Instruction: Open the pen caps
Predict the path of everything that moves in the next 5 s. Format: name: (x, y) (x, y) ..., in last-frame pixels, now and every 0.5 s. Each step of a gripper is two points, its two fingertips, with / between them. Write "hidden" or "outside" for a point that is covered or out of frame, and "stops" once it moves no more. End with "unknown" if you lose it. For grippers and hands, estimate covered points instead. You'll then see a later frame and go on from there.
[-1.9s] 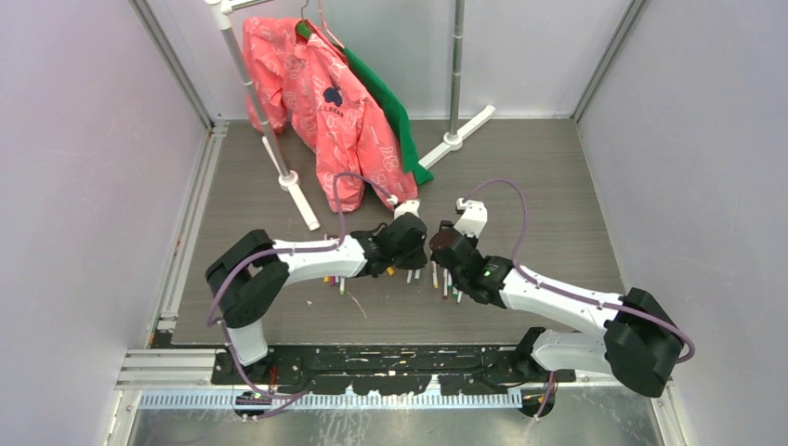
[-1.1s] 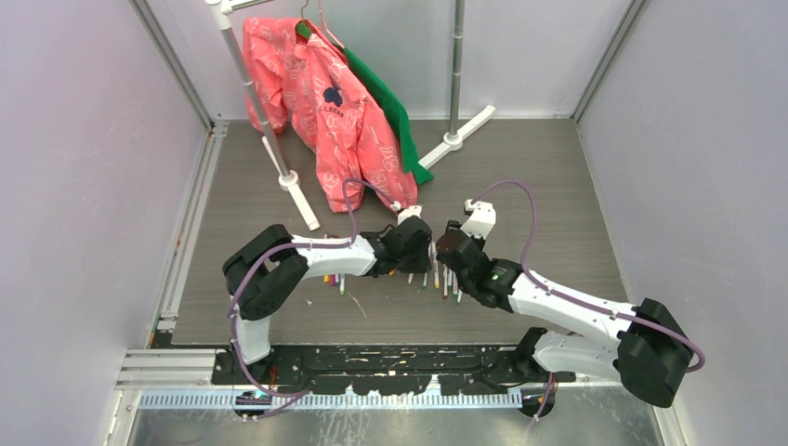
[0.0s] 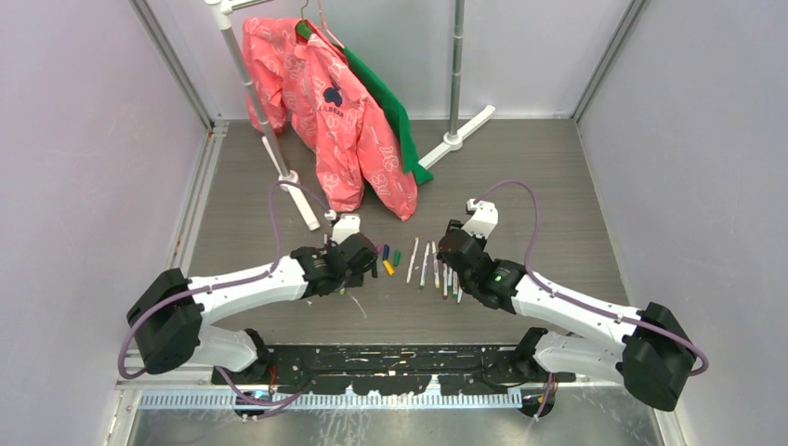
white pen with lime green end: (342, 271) (342, 271) (342, 271) (343, 271) (349, 269) (353, 268) (356, 274) (364, 282) (372, 286) (375, 287) (380, 288)
robot's left gripper: (346, 272)/(358, 272) (335, 272)/(346, 272) (340, 271)/(350, 271) (341, 272)/(351, 272) (343, 272)/(353, 271) (357, 265)/(359, 264) (349, 277)/(351, 277) (367, 280)/(369, 280) (374, 280)/(376, 281) stops
robot's right gripper: (444, 239)/(460, 242) (443, 240)/(458, 243) (442, 241)/(458, 244) (442, 241)/(458, 244) (442, 241)/(457, 244) (442, 241)/(458, 244) (416, 244)/(433, 245) (386, 248)/(402, 249) (378, 253)/(393, 253) (375, 255)/(390, 255) (378, 253)/(379, 253)

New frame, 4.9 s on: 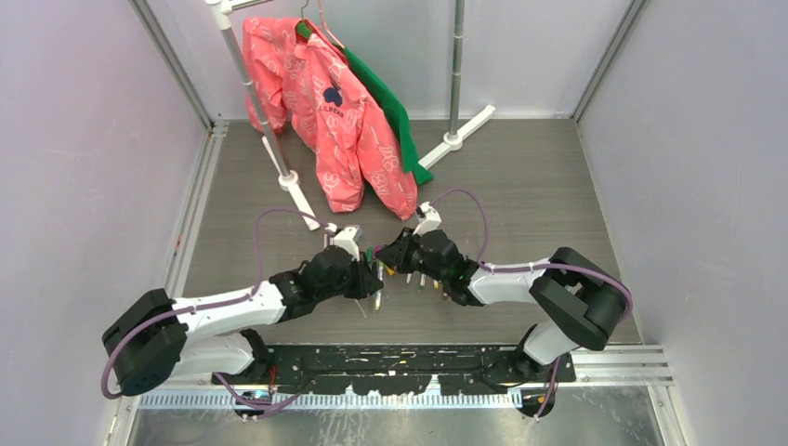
white pen with lime green end: (379, 288) (382, 288) (384, 289) (389, 280) (383, 275) (368, 272) (353, 270) (353, 268) (369, 261) (401, 260) (417, 261)
robot's left gripper: (379, 283)/(381, 283) (379, 284)/(386, 285) (387, 286)/(388, 286) (392, 277)/(393, 277) (392, 297)/(393, 297) (371, 280)/(372, 280) (354, 273)/(356, 272) (354, 271)/(355, 271) (368, 262)/(369, 262) (404, 263)/(405, 263) (419, 265)/(421, 265)
robot's right gripper: (378, 254)/(381, 254) (377, 254)/(380, 254) (381, 254)/(384, 254) (386, 242)/(389, 242) (403, 209)/(405, 209) (396, 213)/(399, 213) (395, 248)/(399, 248) (389, 254)/(400, 253) (395, 240)/(407, 240) (429, 236)/(442, 238) (436, 236)/(450, 238)

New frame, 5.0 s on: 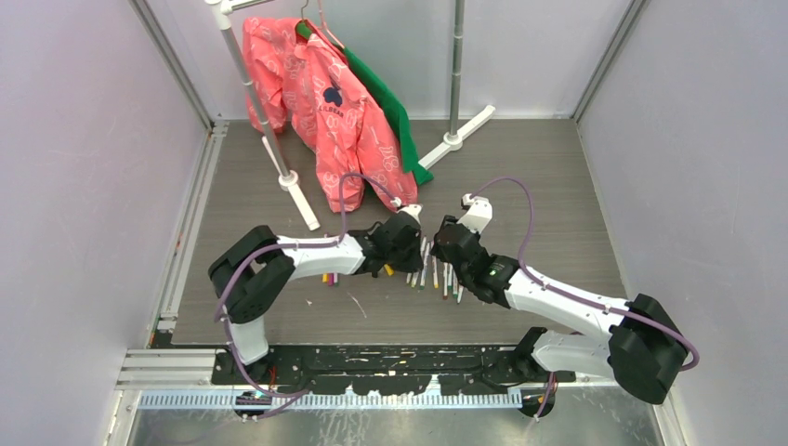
white pen with brown end: (337, 264) (337, 264) (337, 264) hidden hidden hidden hidden hidden hidden (342, 270) (353, 272)
robot's left gripper: (420, 265)/(421, 265) (418, 265)/(424, 267) (408, 255)/(415, 256) (341, 262)/(351, 262) (332, 268)/(341, 267) (333, 268)/(342, 267) (335, 268)/(343, 267) (345, 261)/(348, 261) (350, 260)/(351, 260) (341, 274)/(342, 274) (354, 274)/(355, 274)
robot's right gripper: (436, 236)/(450, 238) (437, 236)/(451, 239) (438, 236)/(452, 239) (437, 236)/(451, 239) (435, 236)/(449, 239) (435, 236)/(449, 239) (435, 237)/(449, 239) (436, 237)/(450, 240) (436, 237)/(450, 239) (411, 239)/(427, 241) (388, 247)/(404, 247)

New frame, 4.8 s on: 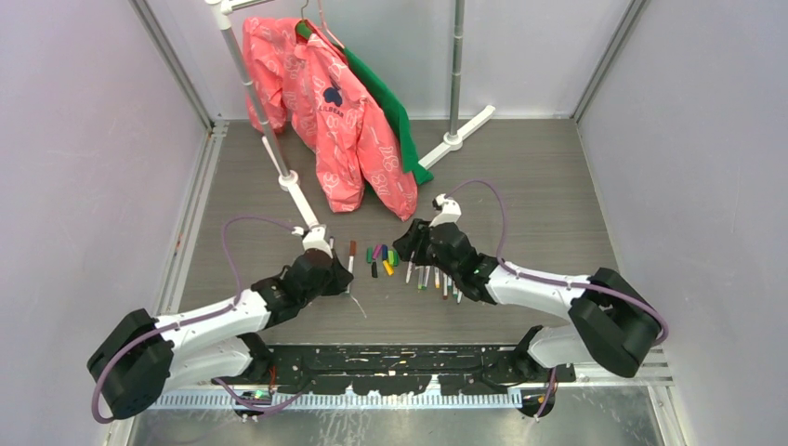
white pen with brown end: (350, 271) (359, 273) (366, 273) (370, 273) (373, 274) (375, 275) (376, 275) (379, 273) (384, 270) (382, 279) (362, 271)
brown pen cap: (352, 248) (364, 249) (371, 249) (375, 250) (376, 251) (376, 250) (376, 250) (379, 248) (386, 244) hidden hidden
robot's left gripper: (349, 275)/(350, 275) (360, 276)/(361, 276) (364, 278)/(365, 278) (369, 278)/(370, 278) (373, 278)/(374, 278) (372, 278)/(379, 278) (375, 278)/(382, 278) (381, 279)/(382, 279) (389, 272)/(390, 273) (385, 290)/(386, 290) (362, 273)/(364, 273)
robot's right gripper: (395, 243)/(411, 244) (379, 251)/(393, 252) (373, 250)/(386, 250) (368, 248)/(382, 248) (371, 251)/(376, 251) (370, 249)/(373, 249) (370, 250)/(373, 250) (373, 249)/(376, 249) (381, 239)/(383, 240) (406, 210)/(409, 211) (393, 232)/(397, 233)

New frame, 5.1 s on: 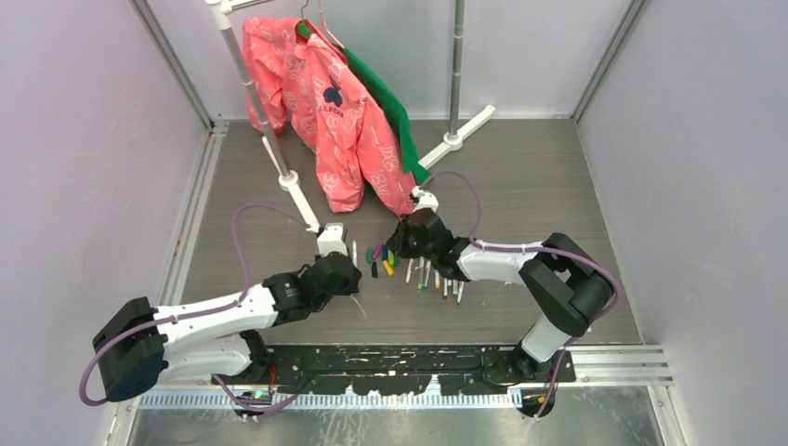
white pen with brown end: (355, 266) (352, 268) (363, 261) (392, 261) (407, 263) (412, 265) hidden (426, 267) stops
robot's left gripper: (357, 272)/(358, 272) (353, 274)/(354, 274) (359, 269)/(361, 269) (396, 269)/(397, 269) (414, 271)/(415, 271) (414, 272)/(419, 273) (413, 269)/(419, 270) (351, 255)/(358, 254) (326, 257)/(336, 256) stops
robot's right gripper: (390, 242)/(394, 242) (387, 250)/(396, 250) (392, 243)/(401, 242) (425, 231)/(438, 233) (437, 233)/(450, 235) (438, 233)/(451, 236) (438, 234)/(451, 236) (435, 234)/(449, 236) stops

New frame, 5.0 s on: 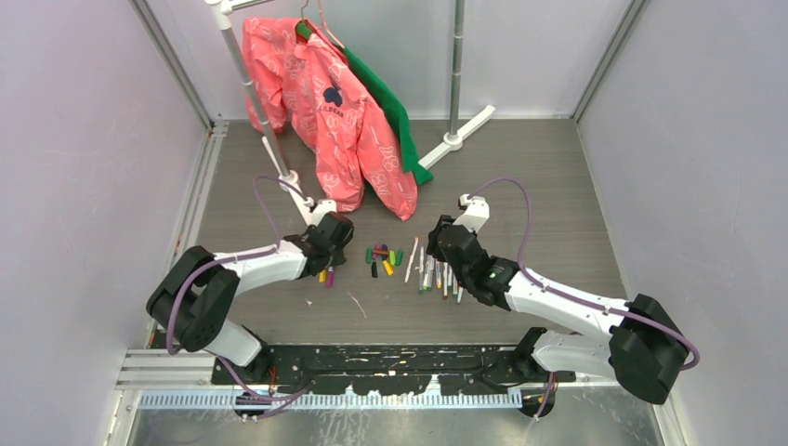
white pen with magenta end: (332, 259) (339, 255) (348, 250) (361, 246) (373, 244) (376, 243) (378, 242) (371, 245) (368, 242) (367, 237) (359, 223)
magenta pen cap: (330, 278) (339, 276) (349, 273) (361, 269) (372, 267) (375, 266) (380, 264) (378, 267) hidden hidden hidden
robot's left gripper: (329, 254)/(337, 253) (340, 247)/(341, 247) (347, 247)/(348, 247) (361, 241)/(362, 240) (373, 239)/(374, 239) (378, 237)/(379, 236) (378, 237)/(379, 236) (379, 243)/(384, 241) (378, 241)/(380, 240) (376, 234)/(378, 233) (369, 220)/(371, 219)
robot's right gripper: (431, 234)/(445, 236) (431, 234)/(445, 236) (408, 245)/(422, 245) (381, 261)/(393, 258) (372, 266)/(384, 262) (368, 266)/(379, 263) (377, 266)/(379, 265) (372, 269)/(374, 268) (372, 269)/(374, 268) (370, 262)/(373, 262) (373, 272)/(376, 272)

